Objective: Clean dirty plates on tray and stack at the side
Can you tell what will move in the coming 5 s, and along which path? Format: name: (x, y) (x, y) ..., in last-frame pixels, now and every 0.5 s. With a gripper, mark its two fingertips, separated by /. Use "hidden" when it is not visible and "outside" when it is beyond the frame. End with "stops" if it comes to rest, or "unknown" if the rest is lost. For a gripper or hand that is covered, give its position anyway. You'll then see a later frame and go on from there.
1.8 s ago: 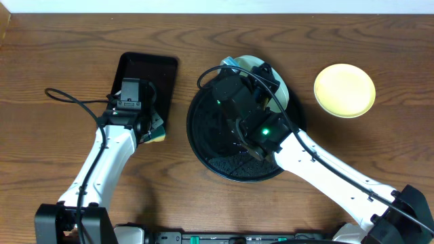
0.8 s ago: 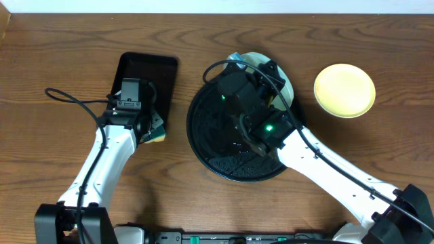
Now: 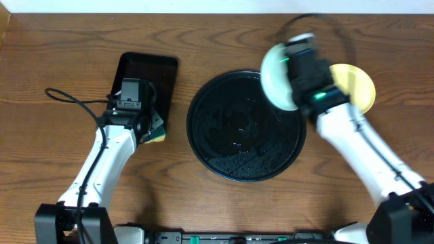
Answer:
pale green plate: (294, 77) (372, 69) (354, 85) (344, 89) stops
green and yellow sponge: (151, 125) (151, 125) (151, 125) (152, 112) (151, 98) (146, 94) stops
robot's left gripper: (143, 124)/(145, 123) (143, 124)/(145, 123) (143, 124)/(145, 123) (143, 113)/(145, 112) (148, 89)/(150, 87) (123, 97)/(144, 88) (130, 96)/(152, 84) (134, 96)/(156, 84) stops
robot's right gripper: (314, 65)/(314, 65) (402, 88)/(402, 88) (379, 92)/(387, 100) (347, 84)/(363, 94) (299, 77)/(318, 81) (264, 90)/(290, 88) (261, 84)/(296, 79) (248, 103)/(283, 92) (251, 112)/(286, 102) (254, 111)/(289, 100) (285, 130)/(322, 121)

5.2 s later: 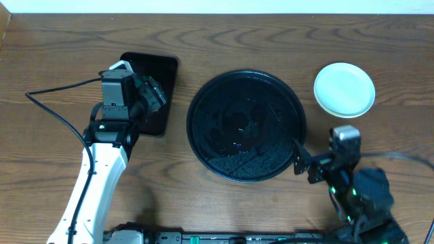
robot's left gripper: (135, 96)/(157, 84) (135, 96)/(157, 84) (135, 96)/(157, 84) (135, 96)/(157, 84) (135, 96)/(157, 84) (135, 96)/(157, 84) (135, 115)/(159, 107) (136, 132)/(161, 130) (132, 133)/(159, 133) (131, 138)/(158, 139) (131, 139)/(158, 141)
robot's right gripper: (293, 139)/(329, 131) (300, 143)/(334, 135) (308, 141)/(342, 138) (318, 138)/(353, 139) stops

